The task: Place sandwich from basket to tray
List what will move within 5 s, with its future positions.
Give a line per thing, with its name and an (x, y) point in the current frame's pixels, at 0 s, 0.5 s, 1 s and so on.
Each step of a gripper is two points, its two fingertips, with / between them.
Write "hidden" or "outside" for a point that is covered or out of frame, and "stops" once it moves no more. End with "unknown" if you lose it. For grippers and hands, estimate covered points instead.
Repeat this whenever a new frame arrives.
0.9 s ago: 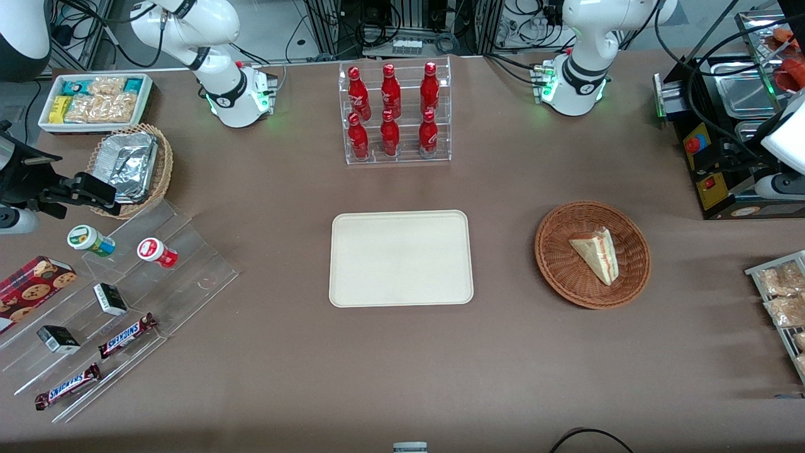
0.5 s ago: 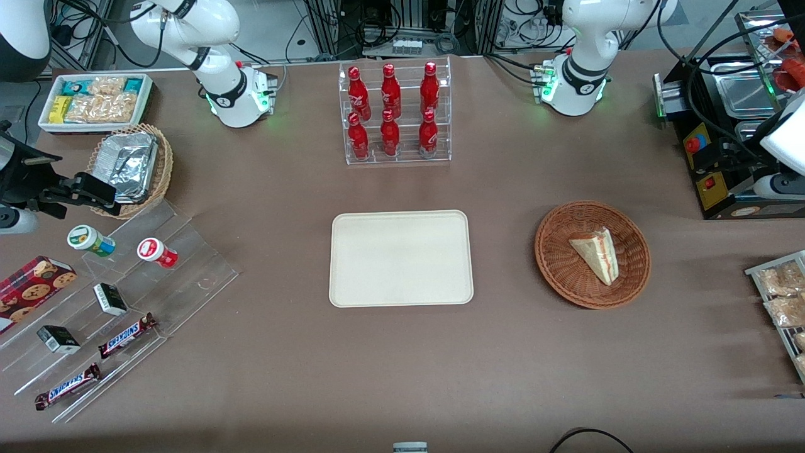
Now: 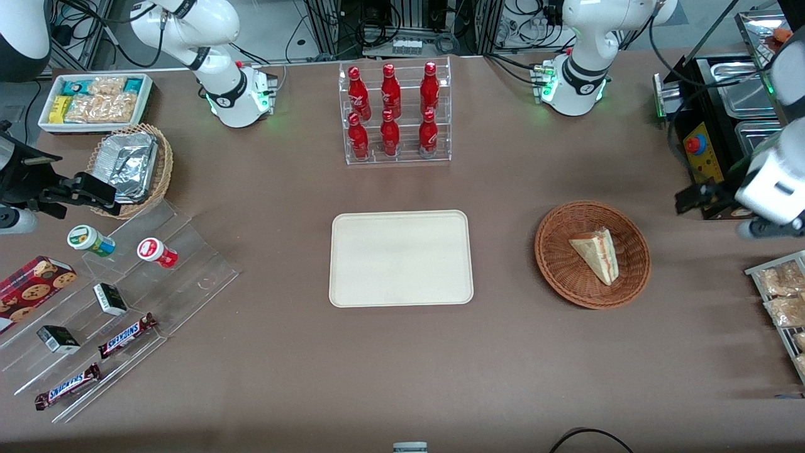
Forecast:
triangular sandwich: (597, 254) (597, 254) (597, 254) (597, 254) (597, 255) (594, 258) (566, 254) (512, 253) (432, 260) (407, 261) (406, 260)
gripper: (681, 208)/(731, 203) (642, 253)/(674, 232) (607, 251)/(634, 231) (595, 250)/(622, 232) (590, 255)/(613, 239) (599, 254)/(608, 248) (601, 238)/(607, 235) (507, 233)/(514, 231) (421, 247)/(428, 247) (408, 252)/(413, 252) (402, 252)/(416, 252)

